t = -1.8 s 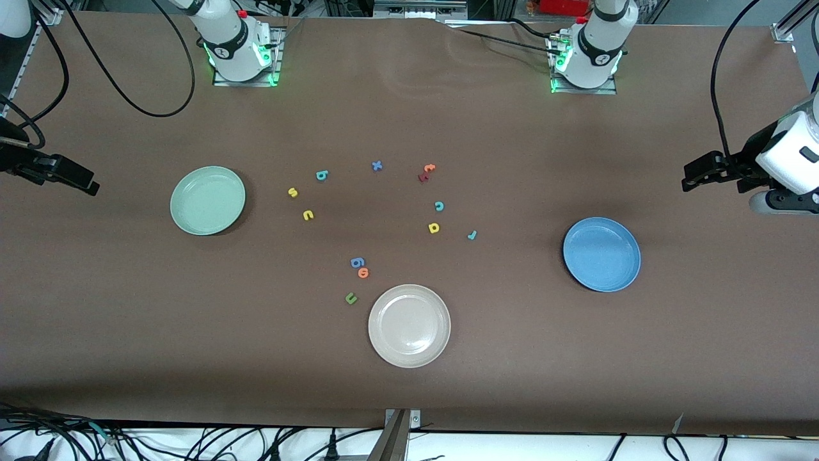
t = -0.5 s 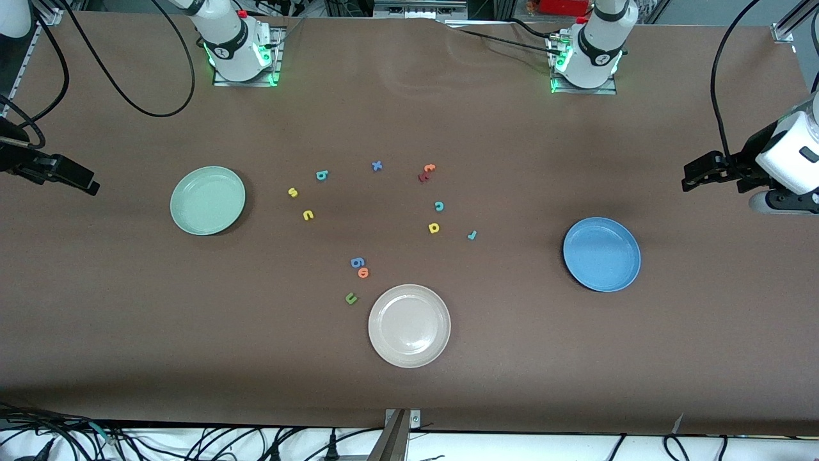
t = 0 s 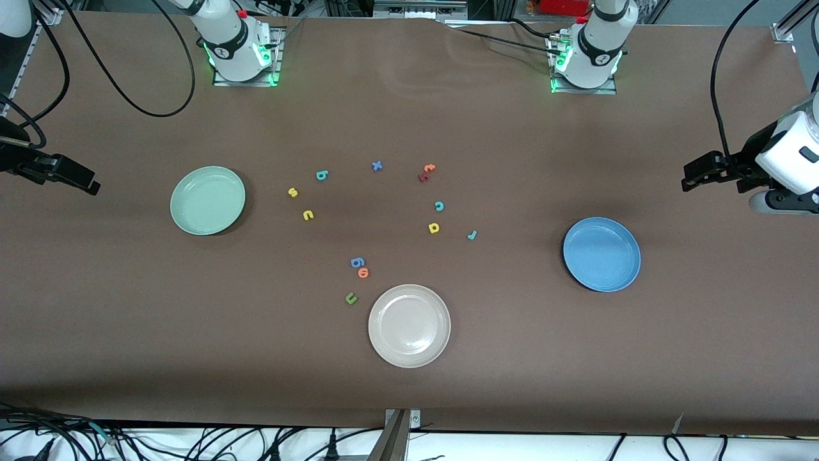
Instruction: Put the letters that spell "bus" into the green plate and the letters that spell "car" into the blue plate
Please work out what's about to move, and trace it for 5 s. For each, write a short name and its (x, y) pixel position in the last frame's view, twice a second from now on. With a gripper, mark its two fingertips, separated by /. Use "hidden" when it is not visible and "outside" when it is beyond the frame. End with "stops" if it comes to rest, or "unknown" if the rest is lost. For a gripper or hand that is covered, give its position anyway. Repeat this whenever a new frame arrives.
robot's left gripper: (685, 186)/(736, 187) (684, 186)/(736, 187) (681, 187)/(732, 188) (611, 195)/(658, 200) (545, 219)/(587, 223) (492, 233)/(530, 234) (466, 237)/(501, 235) (463, 241)/(495, 239) (462, 240)/(491, 237) (462, 239)/(485, 236) (465, 240)/(479, 237)
robot's right gripper: (48, 181)/(95, 190) (62, 174)/(109, 185) (73, 174)/(119, 185) (92, 173)/(137, 184) (149, 163)/(189, 183) (233, 165)/(266, 186) (281, 166)/(306, 188) (298, 169)/(319, 192) (311, 168)/(328, 191) stops

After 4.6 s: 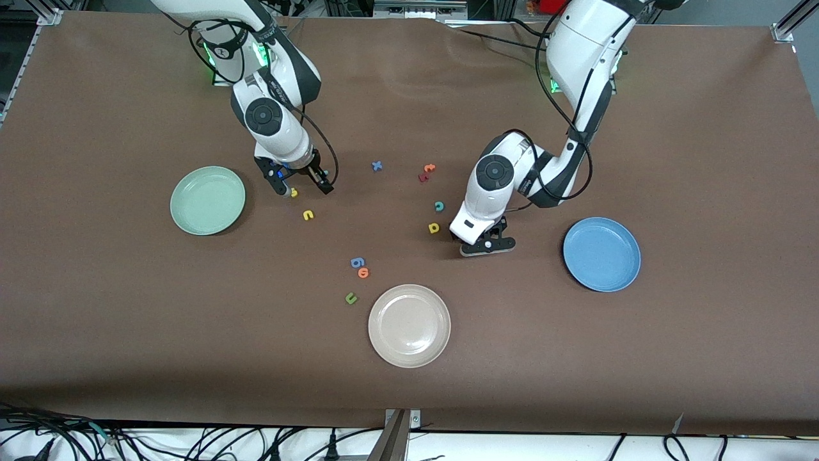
teal letter b: (321, 175) (321, 175) (321, 175) (321, 175) hidden hidden (173, 178) (174, 196) (185, 204) hidden hidden
robot's left gripper: (462, 239)/(484, 236) (465, 239)/(478, 237) (465, 239)/(476, 237) (465, 239)/(477, 237) (465, 238)/(477, 236) (465, 235)/(475, 233) (465, 235)/(473, 233) (466, 234)/(472, 233) (471, 230)/(477, 229) (507, 237)/(514, 236) (572, 240)/(579, 242)
robot's right gripper: (312, 165)/(329, 188) (315, 165)/(330, 187) (319, 170)/(329, 185) (322, 175)/(327, 182) (310, 167)/(315, 175) (225, 158)/(233, 166) (160, 179)/(170, 184) (175, 206)/(184, 210) (180, 205)/(188, 209) (168, 191)/(196, 203) (217, 182)/(247, 201)

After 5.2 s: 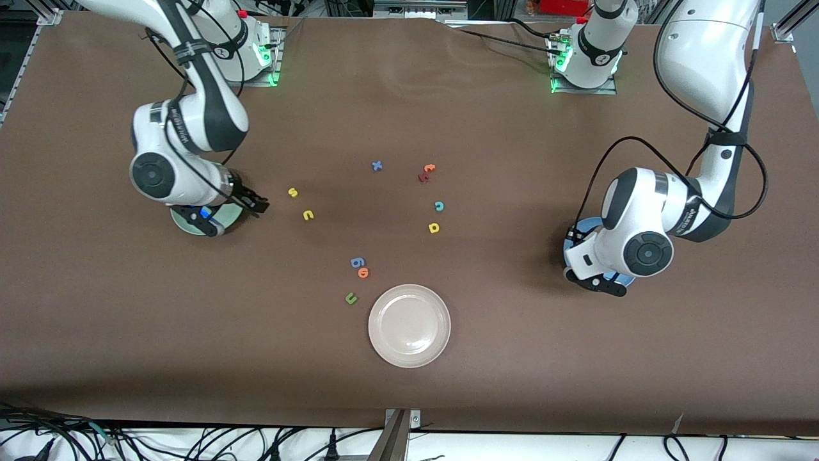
yellow letter s: (293, 192) (293, 192) (293, 192) (293, 192) hidden hidden hidden hidden hidden (225, 168) (210, 179)
robot's left gripper: (582, 237)/(589, 239) (584, 233)/(590, 235) (587, 234)/(593, 236) (579, 234)/(602, 241) (528, 228)/(562, 233) (458, 225)/(491, 222) (436, 235)/(466, 225) (428, 233)/(457, 222) (426, 232)/(455, 221) (435, 231)/(446, 226) (436, 230)/(444, 227)
robot's right gripper: (237, 181)/(265, 202) (267, 187)/(289, 209) (279, 183)/(299, 205) (280, 182)/(299, 202) (281, 182)/(298, 201) (282, 183)/(298, 201) (283, 185)/(298, 201) (287, 188)/(298, 201) (290, 191)/(295, 198) (246, 171)/(253, 178) (196, 176)/(204, 181)

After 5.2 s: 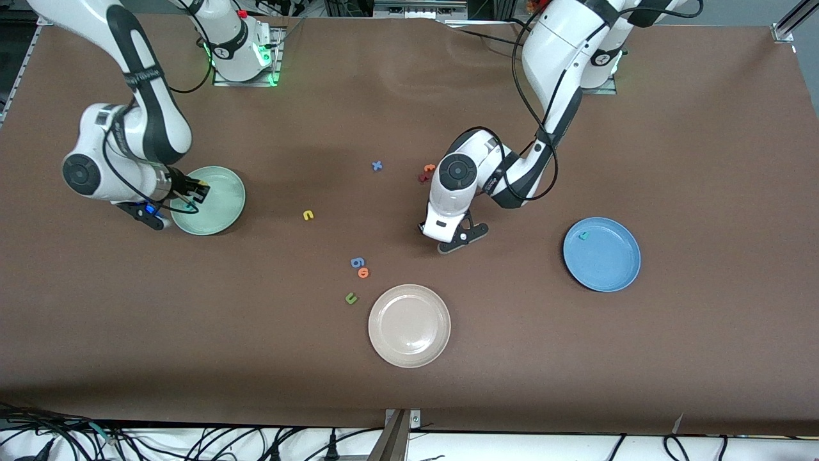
yellow letter u: (308, 215) (308, 215) (308, 215) (308, 215) (308, 215) (308, 215) (308, 215) (308, 215) (308, 215) (308, 215) (283, 210)
robot's left gripper: (436, 230)/(444, 227) (453, 231)/(461, 227) (499, 235)/(508, 234) (557, 246)/(567, 248) (570, 255)/(579, 258) (585, 247)/(594, 250) (574, 241)/(604, 251) (505, 226)/(539, 226) (458, 208)/(491, 201) (434, 213)/(464, 203) (432, 217)/(460, 207)
robot's right gripper: (199, 185)/(207, 190) (201, 188)/(215, 197) (194, 174)/(223, 192) (236, 181)/(262, 205) (291, 212)/(308, 238) (302, 210)/(318, 236) (299, 207)/(313, 230) (300, 207)/(312, 227) (301, 205)/(312, 225) (303, 204)/(314, 223) (307, 209)/(312, 216)

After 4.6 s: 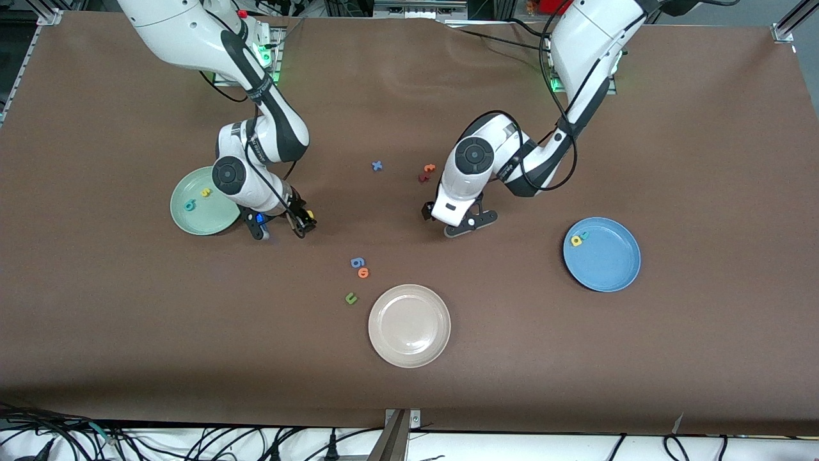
yellow letter u: (308, 215) (278, 209) (248, 203) (218, 196) (222, 199) (229, 203) stops
robot's left gripper: (433, 216)/(464, 205) (432, 216)/(460, 206) (429, 212)/(454, 201) (431, 211)/(449, 201) (434, 210)/(443, 204) (434, 212)/(441, 207) (468, 224)/(477, 219) (535, 236)/(545, 236) (573, 247)/(584, 248) (586, 260)/(596, 261) (589, 261)/(599, 262)
robot's right gripper: (304, 205)/(314, 223) (306, 205)/(311, 213) (247, 181)/(254, 189) (212, 193)/(220, 199) (218, 198)/(228, 205) (193, 180)/(223, 199) (126, 167)/(165, 183) (86, 170)/(129, 179) (67, 172)/(112, 182) (34, 165)/(82, 175) (47, 169)/(93, 178)

